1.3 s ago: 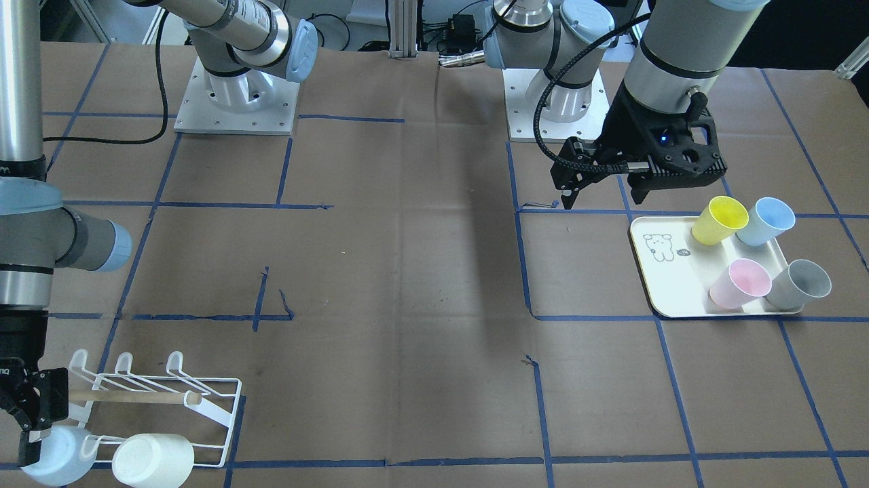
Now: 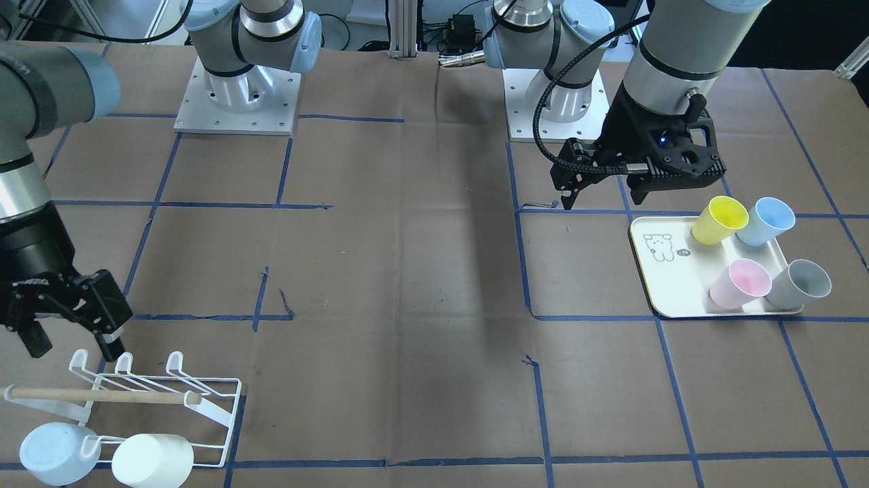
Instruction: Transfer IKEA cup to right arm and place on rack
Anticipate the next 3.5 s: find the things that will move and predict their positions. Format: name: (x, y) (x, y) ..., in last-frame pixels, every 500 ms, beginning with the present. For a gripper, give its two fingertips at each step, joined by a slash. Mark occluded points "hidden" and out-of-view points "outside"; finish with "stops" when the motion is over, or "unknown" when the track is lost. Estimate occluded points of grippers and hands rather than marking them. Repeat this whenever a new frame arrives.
robot's right gripper: (112, 359)/(45, 356) (176, 241)/(111, 238) (228, 185)/(163, 181) (245, 192)/(178, 186) (242, 189)/(175, 182) (248, 184)/(180, 178) (257, 182)/(189, 178) (258, 184)/(190, 180)

